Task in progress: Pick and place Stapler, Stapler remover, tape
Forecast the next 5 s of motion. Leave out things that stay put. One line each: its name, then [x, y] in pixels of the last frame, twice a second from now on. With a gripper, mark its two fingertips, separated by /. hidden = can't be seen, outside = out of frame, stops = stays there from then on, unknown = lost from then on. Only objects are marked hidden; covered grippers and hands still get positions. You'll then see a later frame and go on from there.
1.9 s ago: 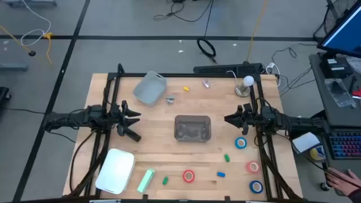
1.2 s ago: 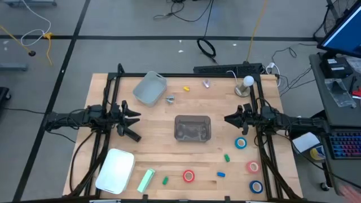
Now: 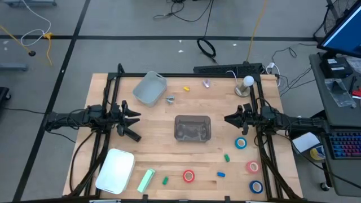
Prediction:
robot's left gripper: [141, 115]/[141, 120] [141, 115]/[141, 120] [141, 115]/[141, 120] [141, 114]/[141, 119] [129, 99]/[128, 103] [145, 102]/[145, 105] [165, 110]/[166, 113] [161, 117]/[164, 118] [135, 122]/[139, 124] [134, 124]/[136, 128] [135, 123]/[135, 128]
robot's right gripper: [224, 120]/[224, 118] [225, 117]/[224, 115] [227, 108]/[227, 107] [230, 104]/[230, 103] [230, 104]/[230, 103] [230, 104]/[230, 103] [230, 104]/[229, 103] stops

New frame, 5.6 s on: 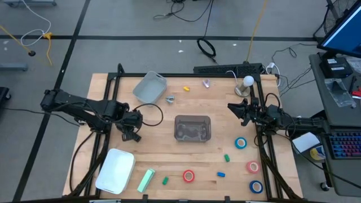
black stapler: [129, 133] [129, 133] [129, 133] [129, 133] [129, 133] [129, 133] [129, 130] [137, 119] [146, 106] [148, 97] [149, 88]
robot's left gripper: [130, 122]/[131, 128] [124, 120]/[127, 130] [120, 123]/[119, 133] [120, 123]/[119, 133] [125, 126]/[125, 136] [122, 128]/[122, 136] [124, 131]/[124, 136] [131, 126]/[133, 130] [143, 105]/[147, 108] [147, 81]/[151, 83] [144, 84]/[148, 85]

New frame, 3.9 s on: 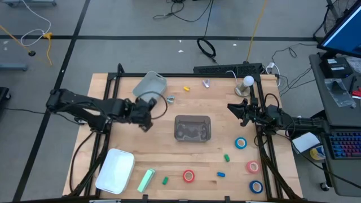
black stapler: [146, 108] [147, 99] [149, 90] [150, 81] [149, 83] [148, 84] [148, 84] [148, 85] [148, 85] [148, 87] [148, 88]
robot's left gripper: [142, 111]/[146, 114] [147, 84]/[151, 85] [145, 83]/[149, 85] [144, 82]/[148, 85] [141, 84]/[145, 86] [142, 86]/[145, 88] [141, 87]/[144, 89] [141, 86]/[144, 89] [140, 87]/[144, 89] [142, 89]/[145, 91] [141, 88]/[146, 92]

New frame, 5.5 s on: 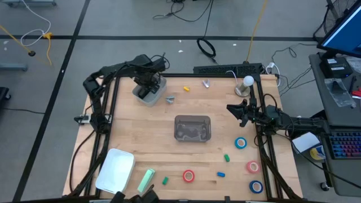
robot's left gripper: [139, 87]/[143, 90] [146, 103]/[150, 106] [163, 145]/[168, 148] [164, 187]/[169, 188] [143, 191]/[149, 192] [147, 185]/[153, 187] [143, 181]/[150, 184] [142, 184]/[153, 189] [139, 188]/[148, 191] [136, 187]/[145, 191] [140, 185]/[149, 188]

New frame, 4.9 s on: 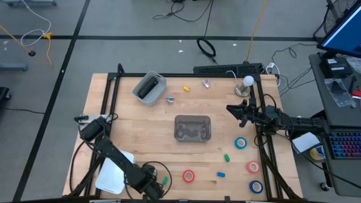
mint green stapler: [149, 181] [151, 180] [154, 173] [162, 135] [165, 97] [157, 83] [155, 82] [153, 87] [151, 91] stops
robot's left gripper: [139, 185]/[148, 189] [142, 184]/[147, 186] [149, 180]/[153, 181] [160, 134]/[165, 135] [161, 97]/[165, 99] [152, 79]/[156, 81] [151, 84]/[154, 87] [147, 92]/[150, 94] [144, 98]/[147, 100] [141, 97]/[147, 102] [146, 91]/[153, 96]

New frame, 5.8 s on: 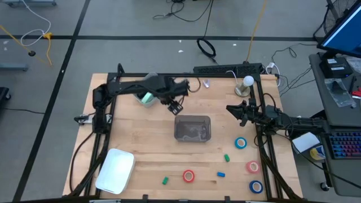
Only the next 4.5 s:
robot's left gripper: [165, 100]/[171, 107] [174, 117]/[180, 124] [185, 119]/[191, 127] [174, 116]/[179, 124] [163, 114]/[167, 121] [162, 111]/[167, 118] stops
robot's right gripper: [226, 108]/[226, 107] [225, 114]/[225, 113] [228, 118]/[227, 116] [228, 121]/[227, 119] [233, 133]/[234, 131] [245, 136]/[246, 135] [241, 139]/[245, 136] [236, 141]/[241, 140] [236, 146]/[241, 146] [233, 148]/[235, 148]

